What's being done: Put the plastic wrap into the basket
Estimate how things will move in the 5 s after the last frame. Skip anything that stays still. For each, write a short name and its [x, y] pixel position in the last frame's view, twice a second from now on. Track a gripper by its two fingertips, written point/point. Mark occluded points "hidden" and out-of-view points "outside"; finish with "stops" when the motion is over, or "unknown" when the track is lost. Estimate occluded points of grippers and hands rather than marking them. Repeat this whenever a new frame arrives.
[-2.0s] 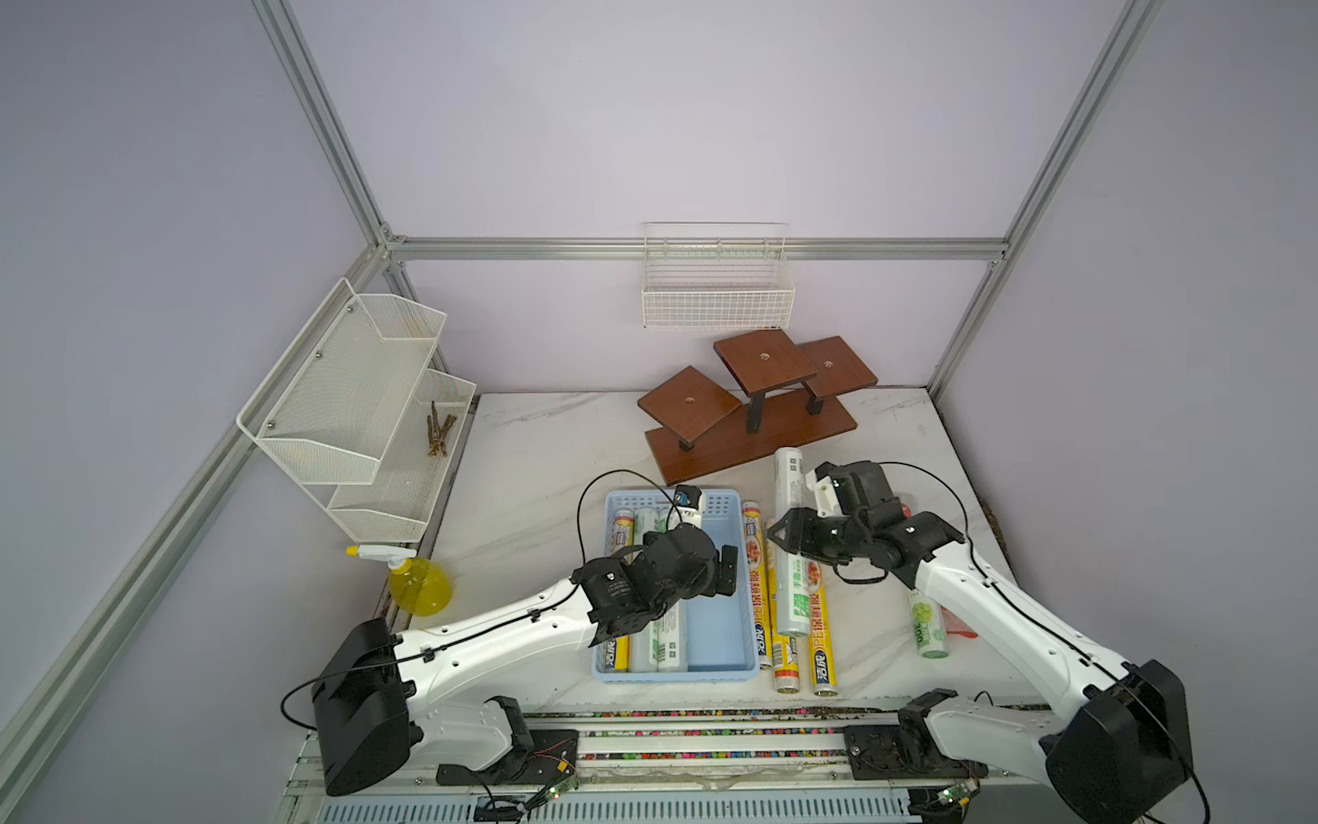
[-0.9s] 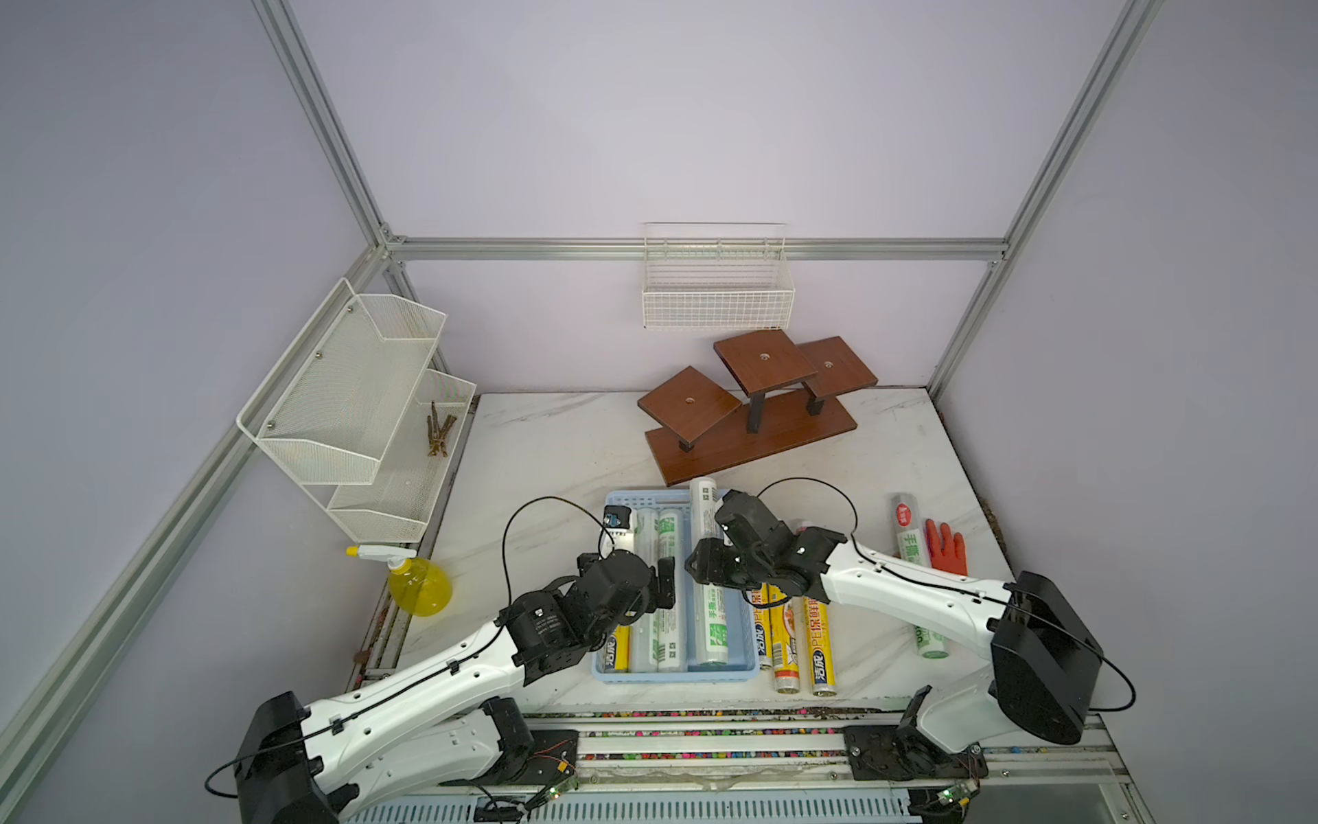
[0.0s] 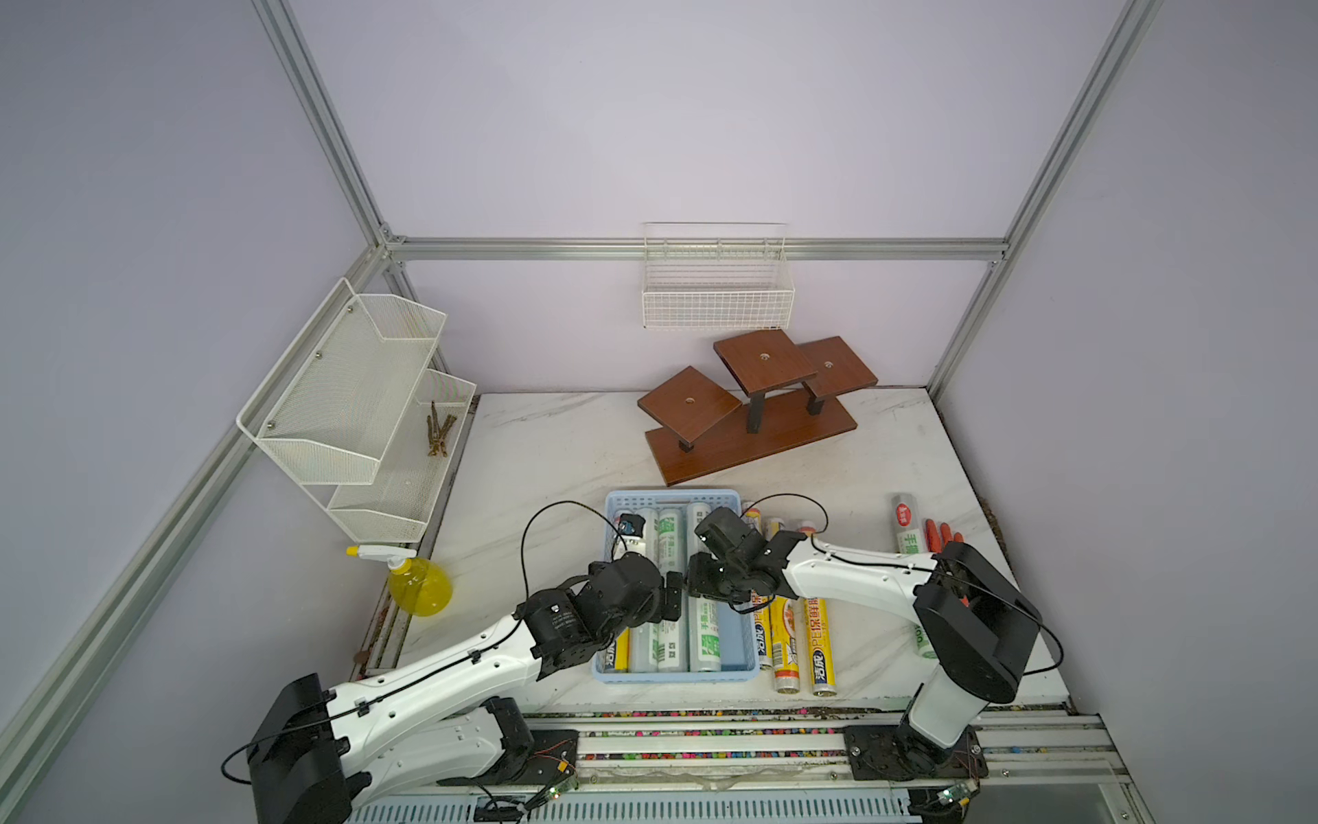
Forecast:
green and white plastic wrap roll with red logo: [919, 575] [919, 575] [919, 575] [919, 575] [919, 575] [919, 575] [919, 575] [919, 575] [900, 573] [861, 569] [855, 567]
robot's left gripper: [626, 570]/[681, 578] [626, 571]/[680, 579] [629, 573]/[684, 581] [660, 555]/[713, 564] [715, 536]/[765, 547] [762, 539]/[814, 553] [794, 547]/[848, 566] [821, 556]/[876, 576] [820, 556]/[875, 576] [808, 560]/[862, 579] [783, 551]/[837, 567]
robot's right gripper: [682, 584]/[706, 589] [681, 584]/[708, 589] [681, 580]/[709, 585] [697, 550]/[726, 555] [791, 502]/[833, 515] [877, 494]/[923, 518] [924, 523]/[959, 560] [912, 541]/[947, 574] [878, 541]/[916, 566] [849, 541]/[885, 556] [834, 556]/[870, 567]

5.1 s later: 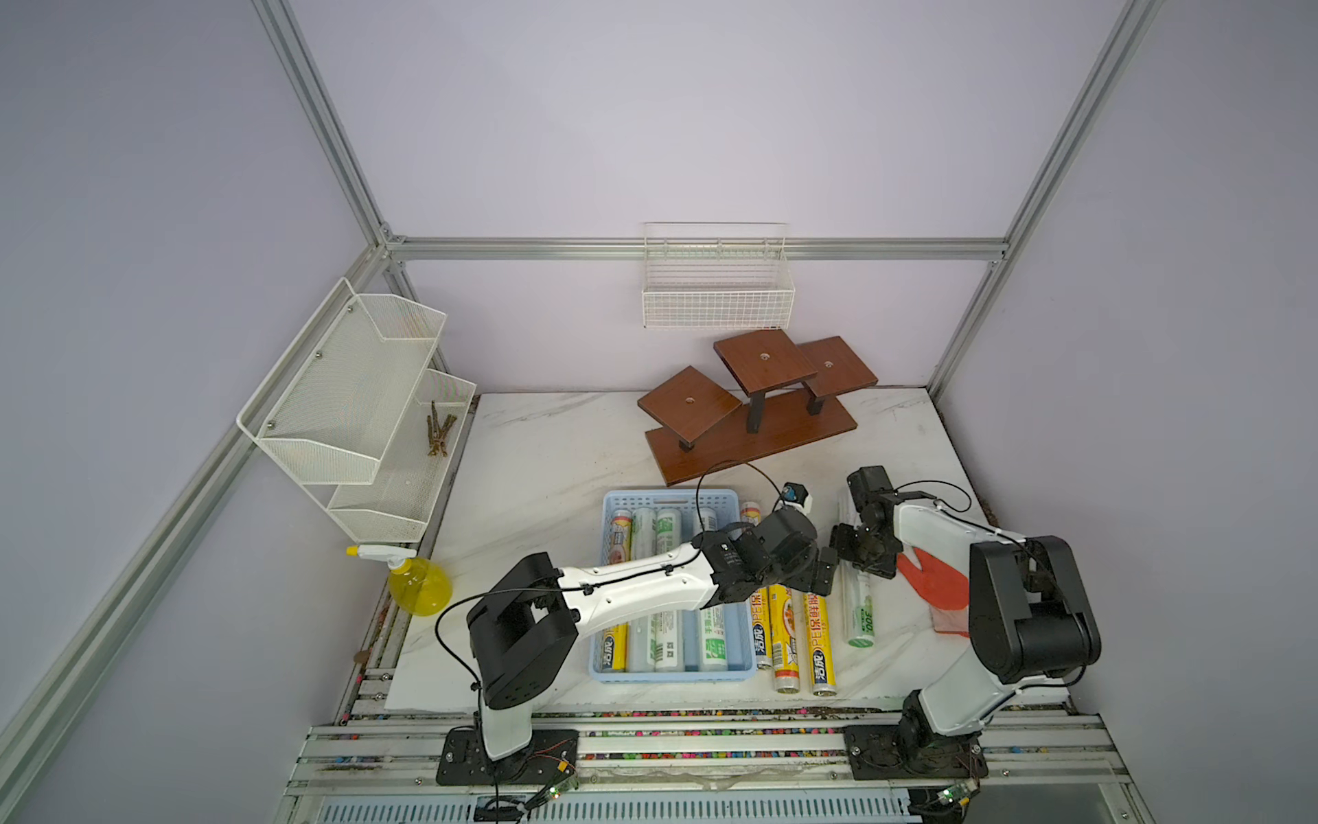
green and white plastic wrap roll with red logo: [855, 566] [855, 565] [864, 559] [870, 541] [829, 528] [757, 536] [705, 550] [689, 564] [689, 576] [696, 580] [700, 584]
robot's left gripper: [782, 549]/[836, 565] [788, 551]/[841, 567] [788, 552]/[841, 568] [771, 549]/[825, 562] [722, 540]/[777, 549] [659, 539]/[716, 541] [615, 553]/[671, 547] stops
robot's right gripper: [833, 559]/[869, 569] [837, 560]/[865, 567] [848, 558]/[875, 564] [857, 540]/[885, 548] [816, 516]/[840, 523] [730, 535]/[752, 539] [678, 549]/[701, 554] [670, 560]/[694, 563] [672, 577]/[696, 581] stops

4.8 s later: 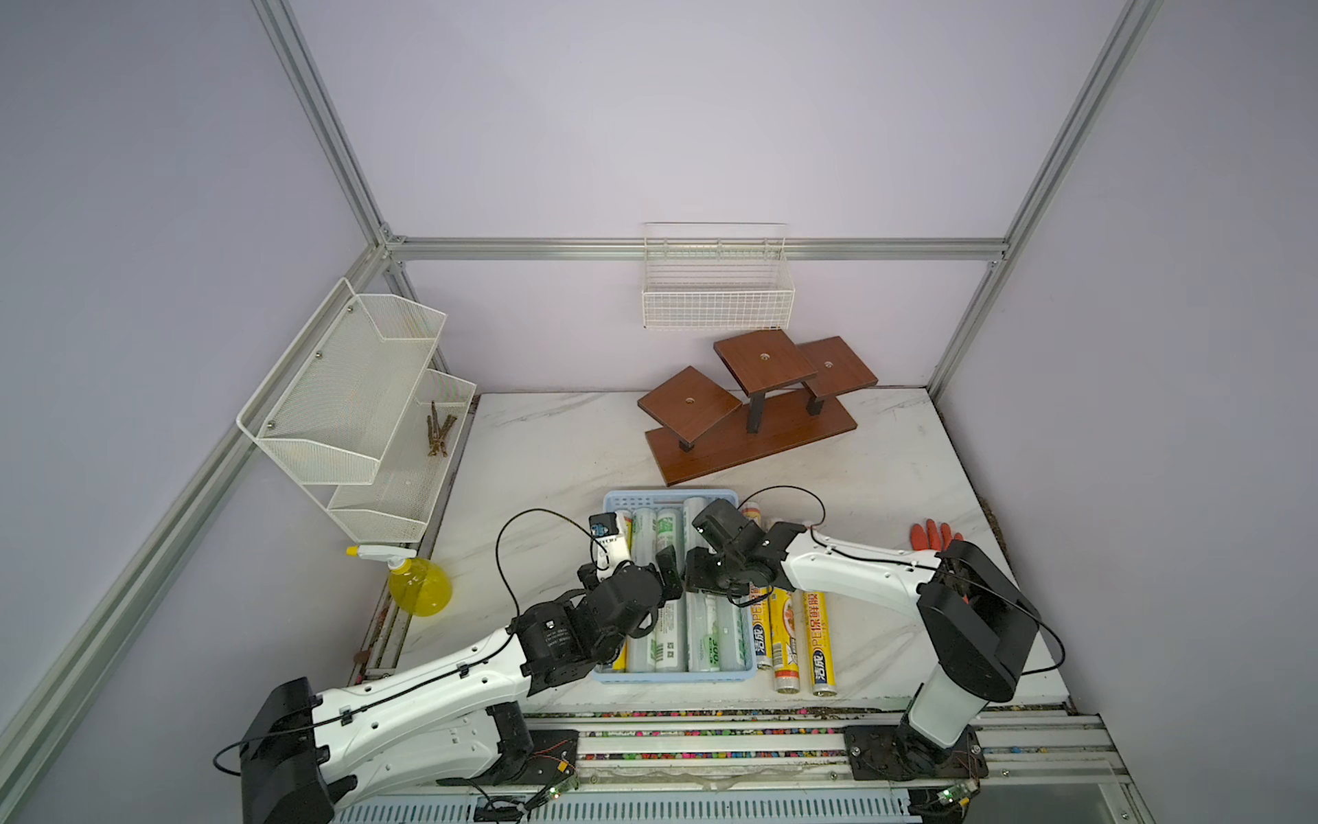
robot's left gripper: [618, 557]/[673, 549] [617, 558]/[673, 551] [623, 569]/[679, 568] [620, 585]/[673, 591] [621, 587]/[674, 594] [647, 582]/[696, 592] [720, 569]/[771, 584] [735, 576]/[787, 597] [726, 575]/[778, 596] stops
robot's right gripper: [680, 581]/[704, 585] [680, 582]/[704, 586] [678, 582]/[704, 586] [677, 582]/[704, 586] [678, 581]/[707, 585] [708, 541]/[737, 547] [821, 543]/[846, 553] [802, 587]/[832, 591] [798, 600]/[826, 601] [798, 600]/[821, 601] [813, 576]/[836, 578]

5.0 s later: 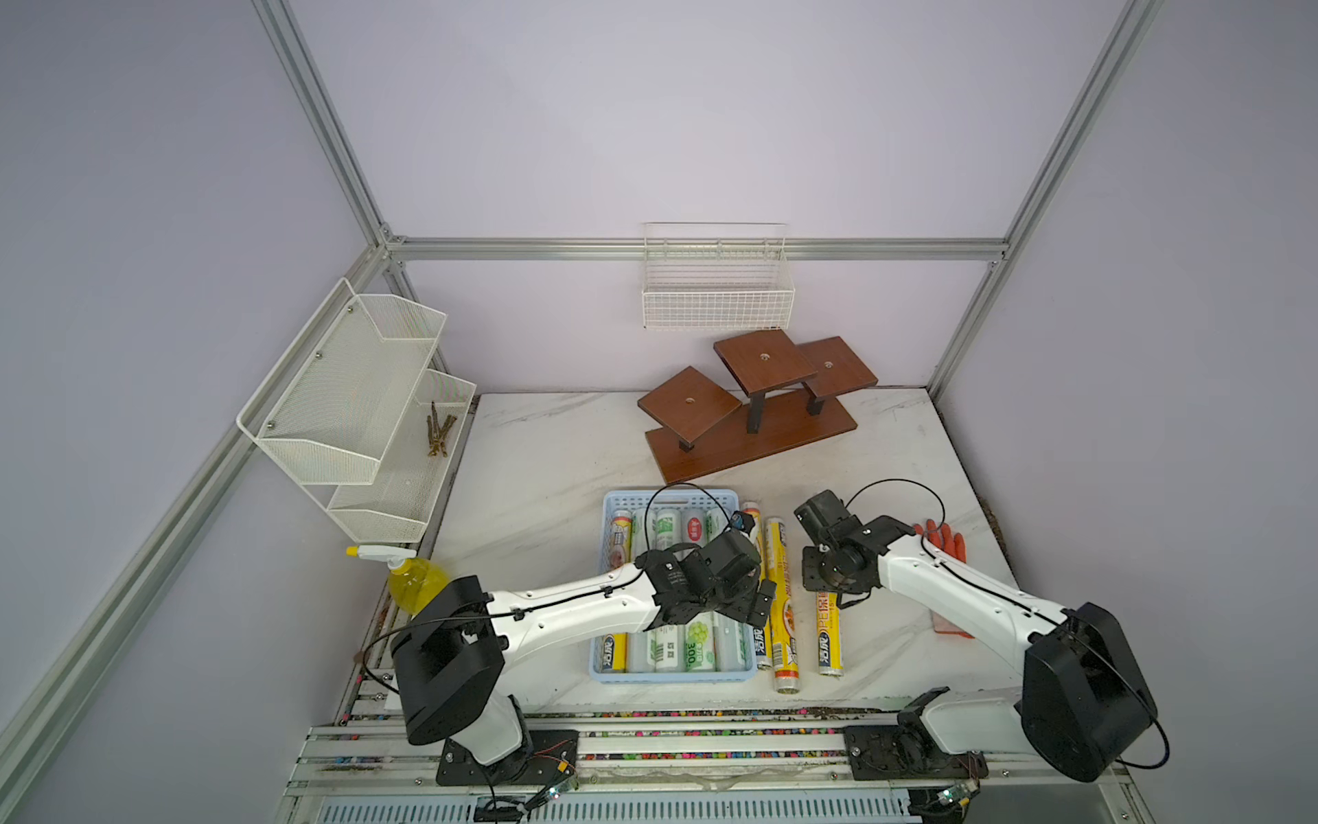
yellow plastic wrap roll: [824, 587] [799, 558] [751, 564] [703, 569] [655, 575] stops
robot's left gripper: [719, 577]/[771, 598] [690, 562]/[744, 580] [630, 559]/[688, 565] [568, 581]/[625, 576] [572, 583]/[630, 579] [583, 580]/[639, 578] [587, 578]/[643, 576] [589, 579]/[646, 577] [619, 570]/[674, 574] [685, 561]/[738, 572] [712, 568]/[763, 583]
robot's right gripper: [813, 575]/[836, 577] [780, 552]/[801, 554] [702, 549]/[720, 551] [647, 568]/[664, 574] [639, 566]/[657, 571] [640, 573]/[658, 578] [640, 575]/[661, 580] [648, 567]/[673, 573] [705, 529]/[733, 538] [777, 555]/[806, 565] [777, 582]/[807, 587]

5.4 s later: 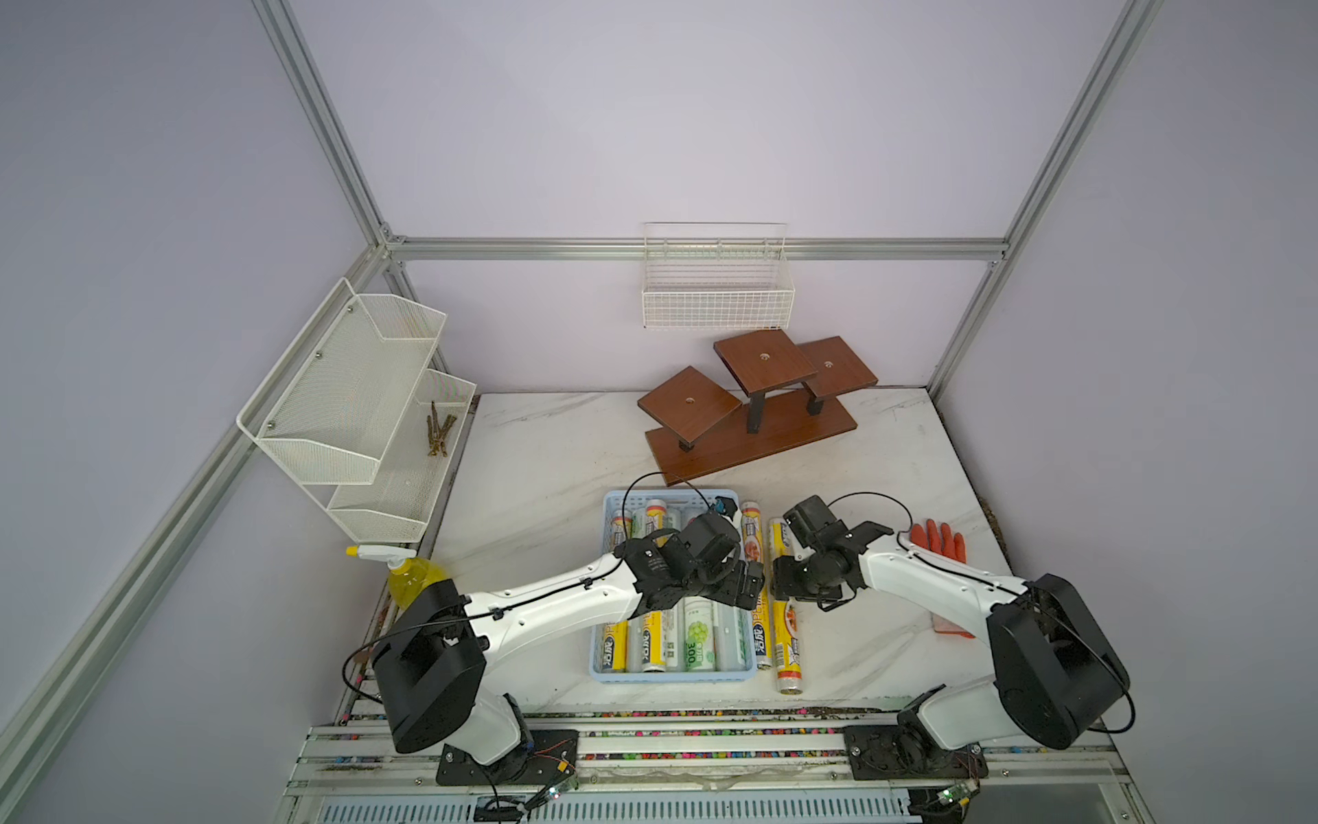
yellow plastic wrap roll: [785, 604] [795, 605] [793, 594] [784, 574] [774, 554] [737, 550] [706, 552] [698, 554] [693, 564] [689, 575] [685, 582]
robot's left gripper: [712, 568]/[763, 583] [716, 569]/[767, 585] [716, 566]/[768, 581] [714, 569]/[765, 583] [706, 562]/[758, 577] [667, 554]/[721, 566] [629, 558]/[684, 567] stops
robot's right gripper: [773, 590]/[802, 592] [783, 598]/[812, 598] [784, 601]/[809, 602] [795, 583]/[818, 584] [763, 550]/[784, 552] [716, 537]/[734, 541] [689, 545]/[707, 550] [681, 549]/[698, 554] [676, 567]/[694, 572] [670, 576]/[688, 581] [668, 578]/[687, 583]

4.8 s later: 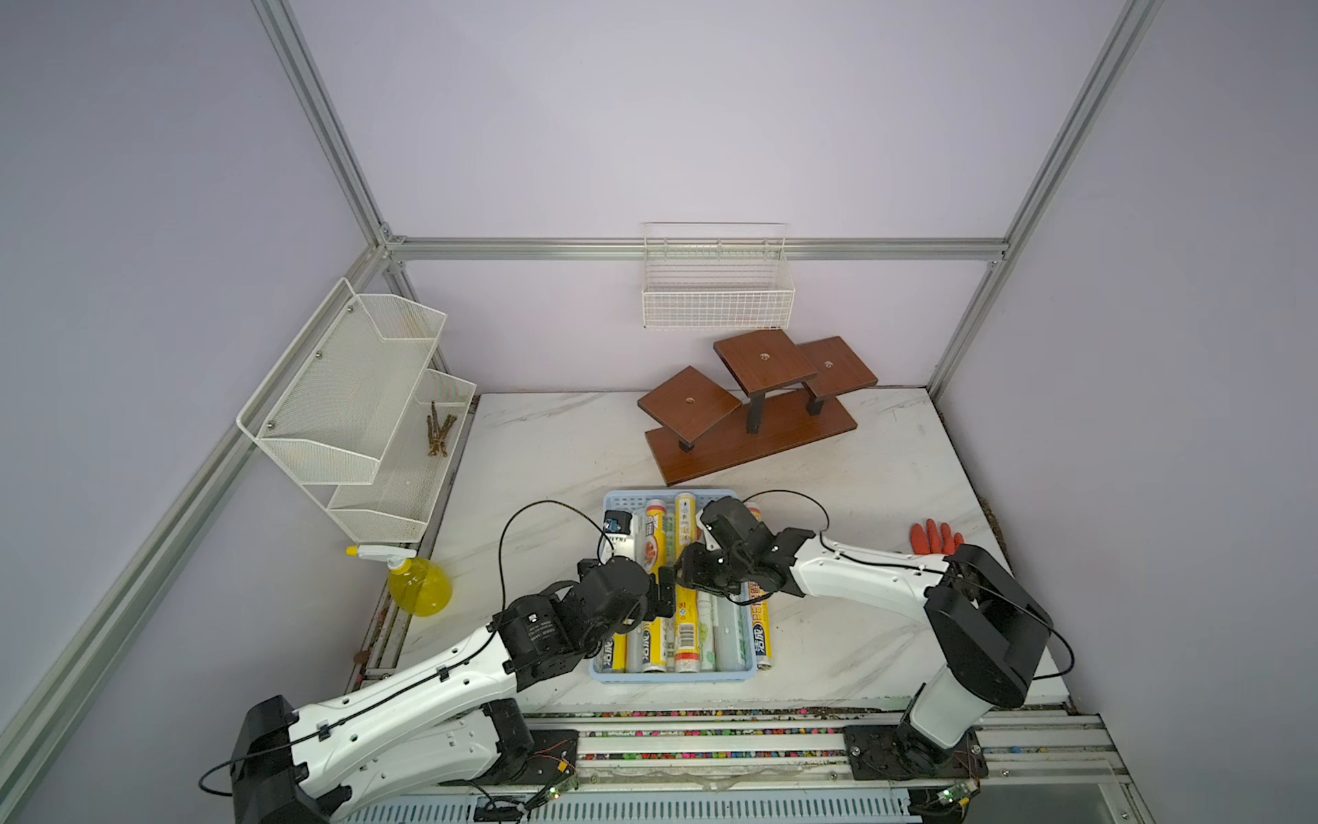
yellow plastic wrap roll: [756, 585] [756, 585] [756, 585] [756, 585] [756, 585] [761, 585] [780, 585] [793, 585] [793, 585] [797, 575] [783, 544]
robot's left gripper: [619, 563]/[676, 569] [621, 564]/[677, 571] [622, 565]/[678, 571] [625, 565]/[680, 572] [667, 556]/[721, 568] [691, 559]/[744, 572] [694, 557]/[747, 570] [702, 558]/[754, 570] [695, 570]/[746, 581] [705, 565]/[756, 577] [687, 552]/[742, 564]
robot's right gripper: [669, 577]/[688, 582] [667, 578]/[688, 583] [673, 576]/[696, 582] [678, 571]/[702, 577] [754, 531]/[781, 541] [751, 571]/[778, 579] [770, 579]/[798, 583] [775, 586]/[803, 584] [775, 586]/[799, 582] [788, 571]/[810, 569] [755, 545]/[775, 547]

